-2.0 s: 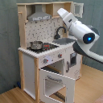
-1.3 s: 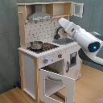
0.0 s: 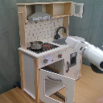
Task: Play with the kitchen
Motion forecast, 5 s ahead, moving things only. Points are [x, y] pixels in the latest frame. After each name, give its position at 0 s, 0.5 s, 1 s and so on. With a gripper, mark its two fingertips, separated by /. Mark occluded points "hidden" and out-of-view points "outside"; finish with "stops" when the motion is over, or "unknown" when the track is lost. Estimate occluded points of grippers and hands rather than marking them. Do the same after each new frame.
gripper: [67, 37]/[74, 39] [69, 46]/[76, 46] [70, 53]/[77, 53] [71, 54]/[78, 53] [72, 54]/[79, 52] [72, 53]/[78, 51] [71, 52]/[78, 50] [69, 51]/[75, 49] [66, 52]/[72, 50] [64, 53]/[70, 51] [62, 55]/[68, 52]

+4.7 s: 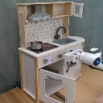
gripper: [64, 53]/[70, 51] [61, 55]/[66, 53] [57, 57]/[63, 54] [58, 57]/[60, 55] [59, 56]/[59, 56] stops

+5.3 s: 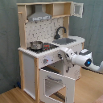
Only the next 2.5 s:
gripper: [59, 56]/[59, 56] [59, 56]/[59, 56] [58, 52]/[60, 59] [59, 54]/[61, 61] [60, 54]/[62, 61] [63, 54]/[65, 62]

